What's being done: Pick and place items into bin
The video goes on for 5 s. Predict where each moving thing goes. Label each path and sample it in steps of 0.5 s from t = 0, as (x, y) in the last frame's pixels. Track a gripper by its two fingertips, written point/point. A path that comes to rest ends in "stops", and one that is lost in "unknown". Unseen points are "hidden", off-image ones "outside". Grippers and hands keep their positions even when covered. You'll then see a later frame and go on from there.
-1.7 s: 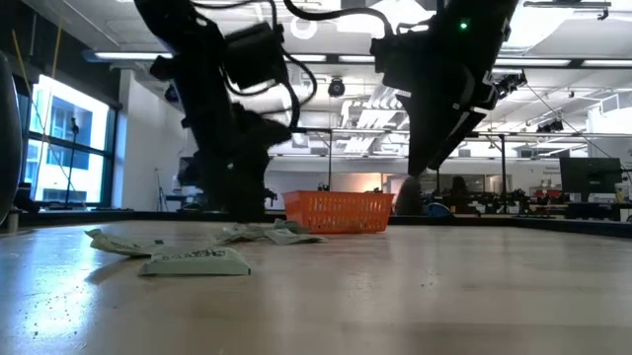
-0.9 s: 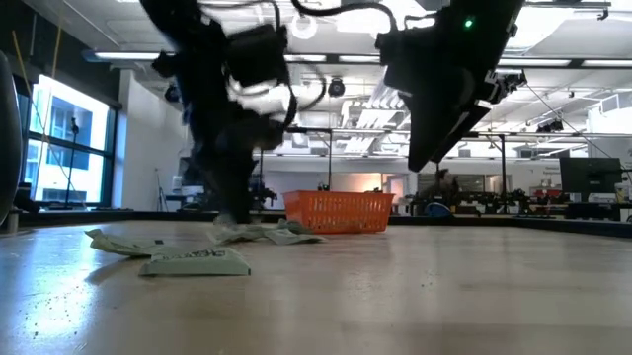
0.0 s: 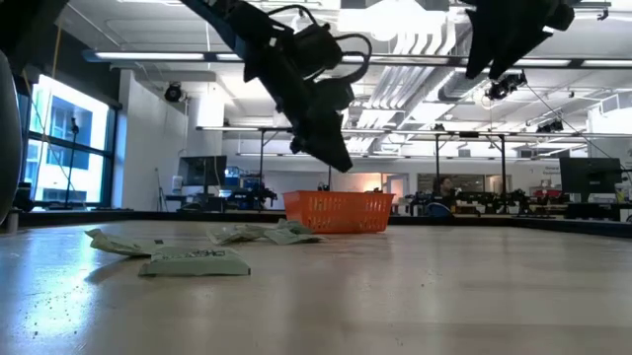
crumpled green wrapper: (128, 246) (128, 246) (128, 246) (128, 246) (128, 246) (133, 247) (170, 230) (354, 127) hidden hidden hidden
robot's left gripper: (345, 171)/(350, 167) (258, 147)/(250, 130) (180, 156)/(186, 146) (141, 199)/(173, 188) (116, 228)/(149, 229) (115, 263)/(150, 268) (174, 245)/(177, 245) (352, 137)/(354, 136) (328, 169)/(336, 171) (259, 133)/(243, 114) (233, 211)/(210, 207)
robot's right gripper: (471, 80)/(491, 79) (447, 113)/(466, 118) (444, 122)/(464, 128) (504, 122)/(510, 119) (498, 88)/(510, 91) (494, 88)/(507, 91) (490, 85)/(504, 89) (515, 77)/(526, 81) (517, 68)/(530, 80) (518, 69)/(529, 79) (531, 71)/(533, 79)

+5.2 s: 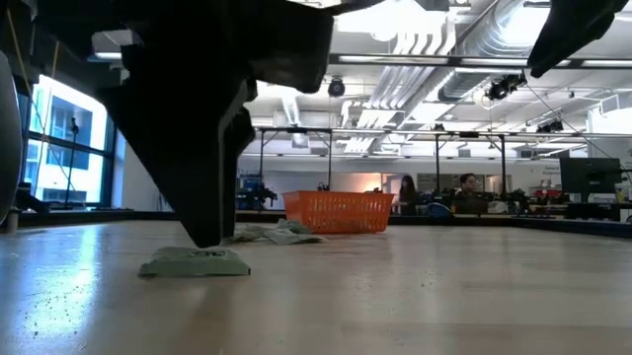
green wrapper with black lettering: (196, 262) (208, 257) (312, 159) hidden hidden hidden hidden hidden hidden hidden hidden
small green wrapper: (291, 228) (291, 228) (291, 228) (291, 228) (291, 228) (291, 228) (291, 228) (291, 228) (292, 228) (293, 229) (300, 198)
robot's left gripper: (229, 236)/(215, 245) (210, 275)/(190, 284) (316, 160)/(315, 158) (345, 145)/(350, 144) (283, 137)/(286, 129) (180, 132)/(187, 122) (182, 156)/(188, 151) (190, 157)/(194, 152) (199, 153)/(206, 146) stops
robot's right gripper: (532, 67)/(534, 76) (535, 64)/(537, 74) (533, 66)/(536, 74) (534, 68)/(540, 76) (438, 78)/(441, 90) (341, 172)/(343, 176) (291, 219)/(305, 220) (294, 224)/(304, 227) (299, 213)/(312, 210) (293, 235)/(305, 231) (298, 232)/(299, 232)

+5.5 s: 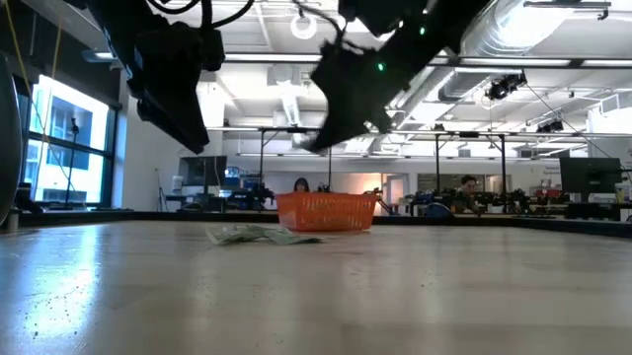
crumpled green wrapper: (240, 235) (240, 235) (240, 234) (253, 221) (308, 160) (328, 141) hidden hidden hidden hidden hidden
flat green wrapper: (293, 238) (293, 238) (293, 238) (294, 238) (298, 238) (298, 238) (298, 238) (298, 238) (298, 238) (297, 238) (297, 216)
robot's left gripper: (201, 152)/(207, 144) (223, 180)/(228, 169) (254, 209)/(253, 208) (259, 241)/(260, 243) (313, 174)/(314, 174) (333, 145)/(334, 144) (320, 140)/(328, 132) (251, 95)/(260, 79) (155, 70)/(170, 57) (119, 84)/(128, 68) (107, 102)/(112, 88)
robot's right gripper: (312, 152)/(312, 152) (331, 173)/(339, 175) (362, 106)/(371, 105) (430, 85)/(441, 84) (458, 89)/(469, 86) (479, 74)/(487, 74) (495, 106)/(501, 105) (425, 126)/(412, 136) (343, 204)/(328, 202) (302, 234)/(292, 229) (314, 251)/(312, 249)

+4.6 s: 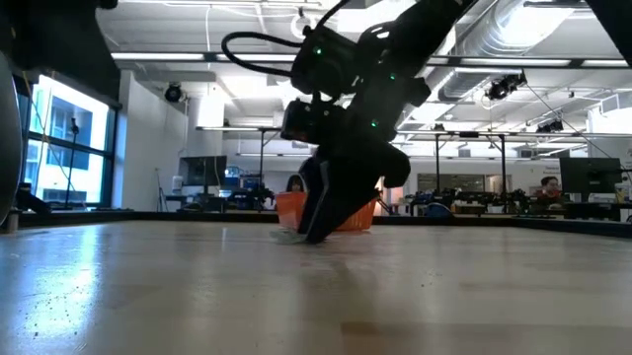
flat green wrapper: (296, 238) (298, 196) (301, 137) hidden hidden hidden hidden hidden hidden hidden hidden
robot's left gripper: (113, 92)/(121, 75) (106, 103)/(111, 89) (120, 92)/(126, 75) (150, 65)/(156, 38) (251, 68)/(254, 57) (203, 40)/(203, 29) (204, 39)/(201, 27) (166, 64)/(160, 52) (121, 80)/(111, 72) (129, 77)/(122, 70) (129, 75)/(122, 68)
robot's right gripper: (311, 245)/(300, 241) (314, 244)/(313, 244) (329, 154)/(330, 154) (333, 152)/(339, 154) (421, 92)/(425, 104) (480, 34)/(480, 51) (536, 20)/(519, 46) (529, 66)/(515, 88) (518, 112)/(510, 130) (519, 117)/(512, 135) (519, 117)/(512, 135)

